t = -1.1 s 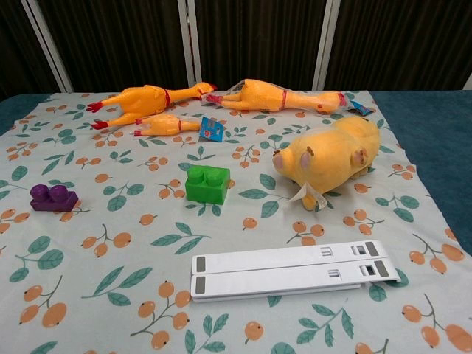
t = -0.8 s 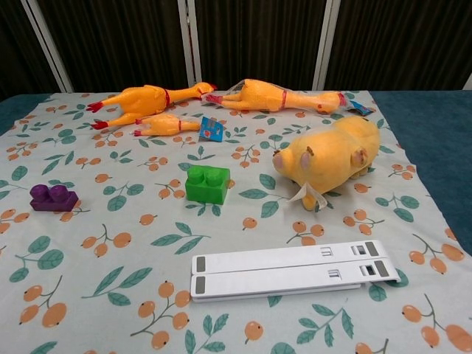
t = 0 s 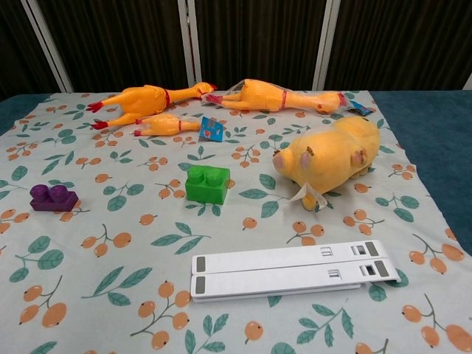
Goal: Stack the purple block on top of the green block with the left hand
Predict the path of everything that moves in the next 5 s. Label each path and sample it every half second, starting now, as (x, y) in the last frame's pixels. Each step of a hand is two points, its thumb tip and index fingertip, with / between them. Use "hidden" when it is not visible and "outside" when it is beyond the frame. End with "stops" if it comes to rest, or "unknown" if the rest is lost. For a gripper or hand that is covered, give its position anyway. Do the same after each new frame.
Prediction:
left robot hand: outside (22, 151)/(34, 107) (58, 189)/(72, 152) (64, 196)/(77, 159) (54, 198)/(68, 161) (61, 206)/(75, 172) (58, 213)/(70, 180) (55, 217)/(67, 185) (54, 216)/(65, 188) (54, 212)/(64, 191) (57, 207)/(67, 187)

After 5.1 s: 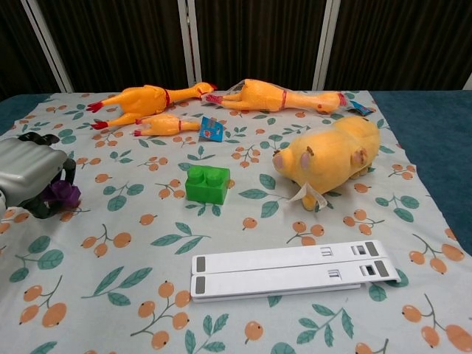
purple block: (58, 193) (111, 139) (156, 118) (190, 137) (206, 155) (208, 161) (204, 167) (201, 171) (196, 173) stops
left robot hand: (58, 206)/(68, 186) (113, 153)/(125, 131) (154, 133)/(169, 108) (188, 153)/(203, 128) (203, 172)/(218, 147) (204, 177)/(219, 153) (201, 184)/(217, 158) (198, 188)/(213, 163) (192, 191)/(209, 166) (190, 193)/(209, 166) (205, 188)/(237, 143)

